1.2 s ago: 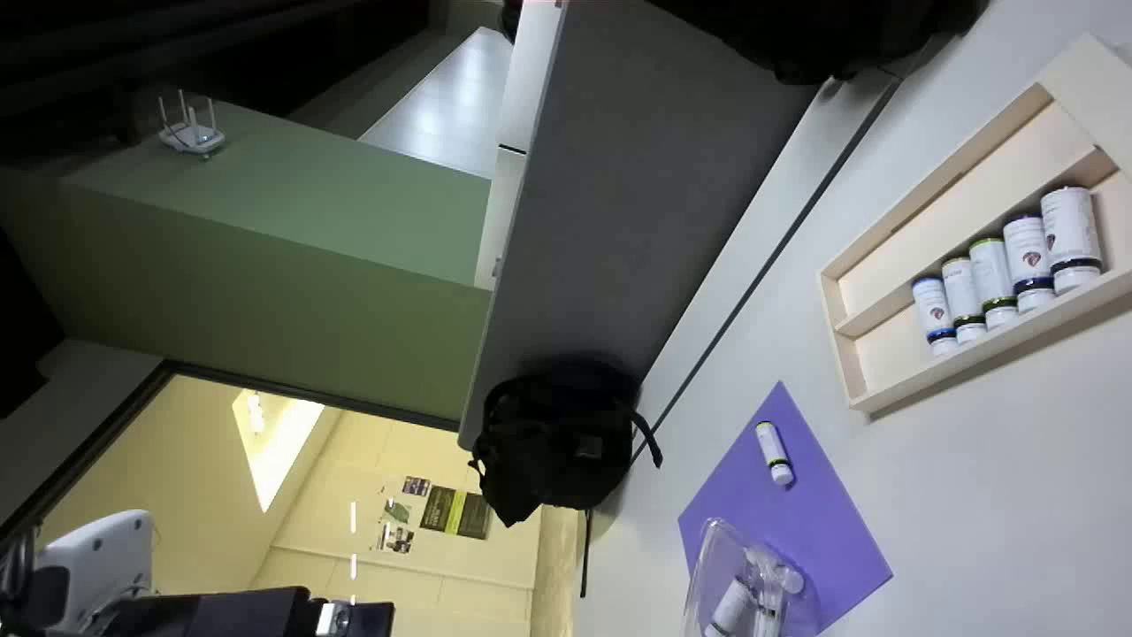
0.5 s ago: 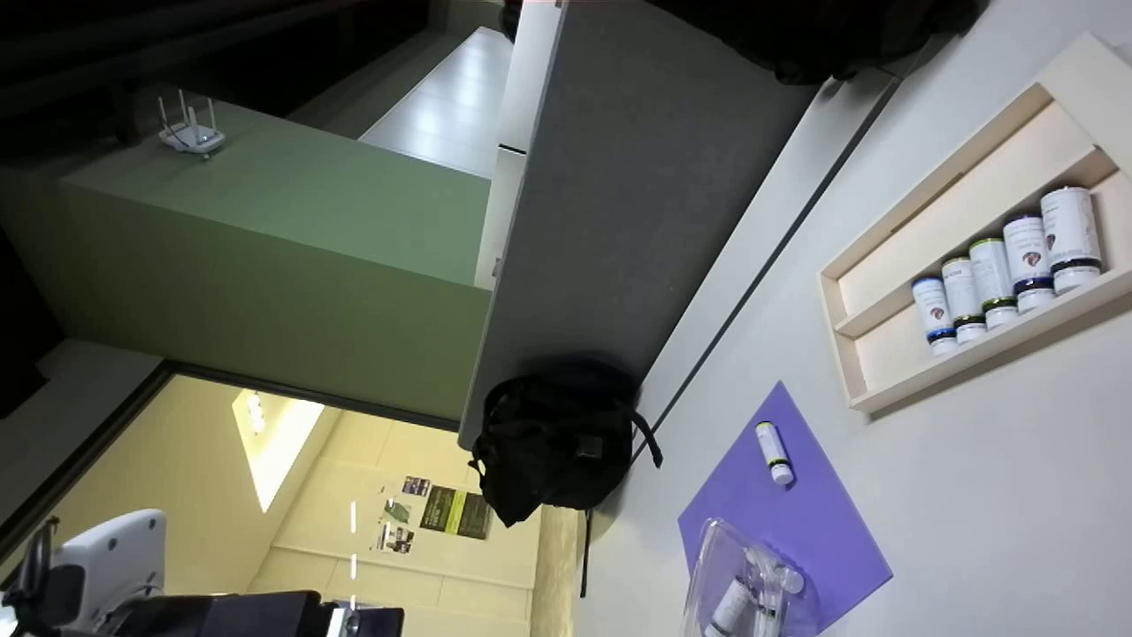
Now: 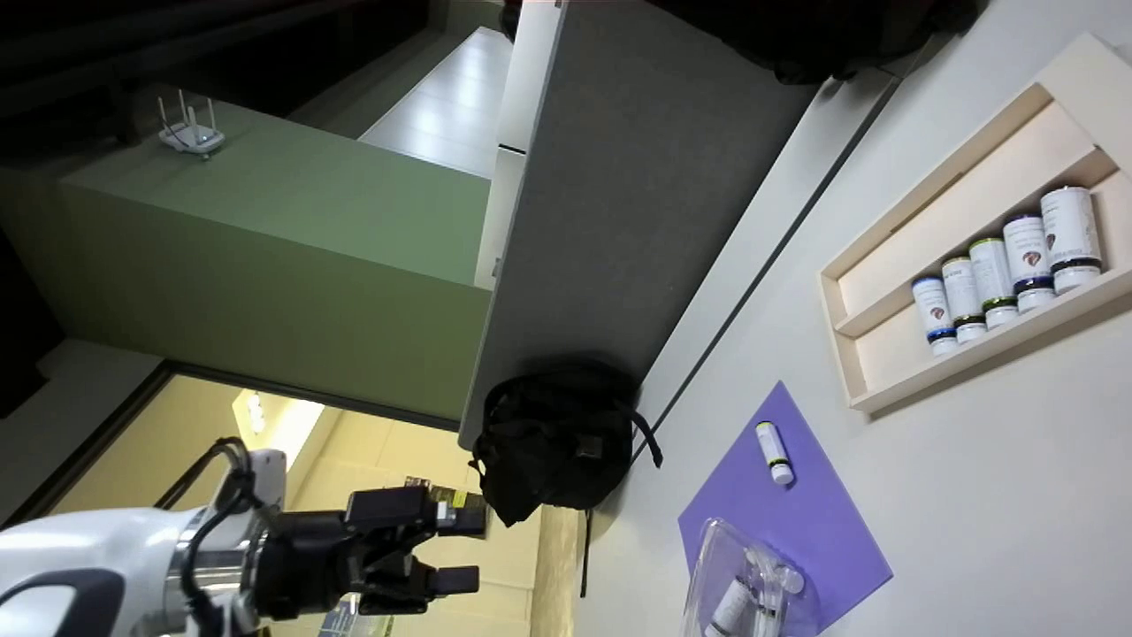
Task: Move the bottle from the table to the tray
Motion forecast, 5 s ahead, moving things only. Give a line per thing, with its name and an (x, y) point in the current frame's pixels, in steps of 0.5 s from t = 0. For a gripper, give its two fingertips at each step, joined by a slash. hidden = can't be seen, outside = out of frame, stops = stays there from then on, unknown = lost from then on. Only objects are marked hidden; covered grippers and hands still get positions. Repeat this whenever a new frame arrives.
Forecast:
small white bottle: (775, 453) (775, 453) (775, 453) (775, 453) (775, 453) (775, 453) (775, 453) (775, 453) (775, 453) (785, 427) (799, 397)
gripper: (479, 519)/(473, 575) (534, 469)/(522, 526) (537, 461)/(525, 517) (556, 378)/(538, 434) (571, 361)/(552, 417) (730, 350)/(694, 400) (752, 418)/(716, 457) (761, 425)/(724, 464) (805, 444)/(769, 481) (800, 440)/(782, 458) (817, 389)/(800, 407)

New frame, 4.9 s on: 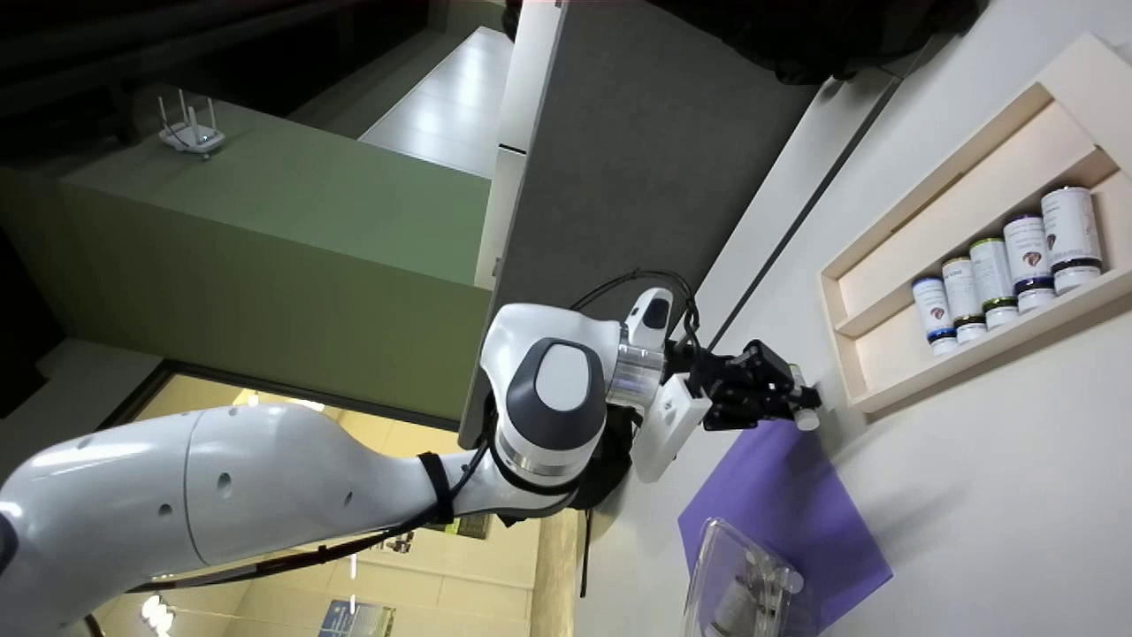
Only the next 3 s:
small white bottle: (798, 396) (802, 397) (808, 350) (833, 264) (844, 229) (860, 236) (876, 248)
gripper: (815, 396)/(799, 414) (818, 399)/(801, 416) (828, 350)/(808, 368) (859, 256)/(835, 277) (875, 215)/(849, 238) (881, 220)/(855, 243) (905, 240)/(878, 262)

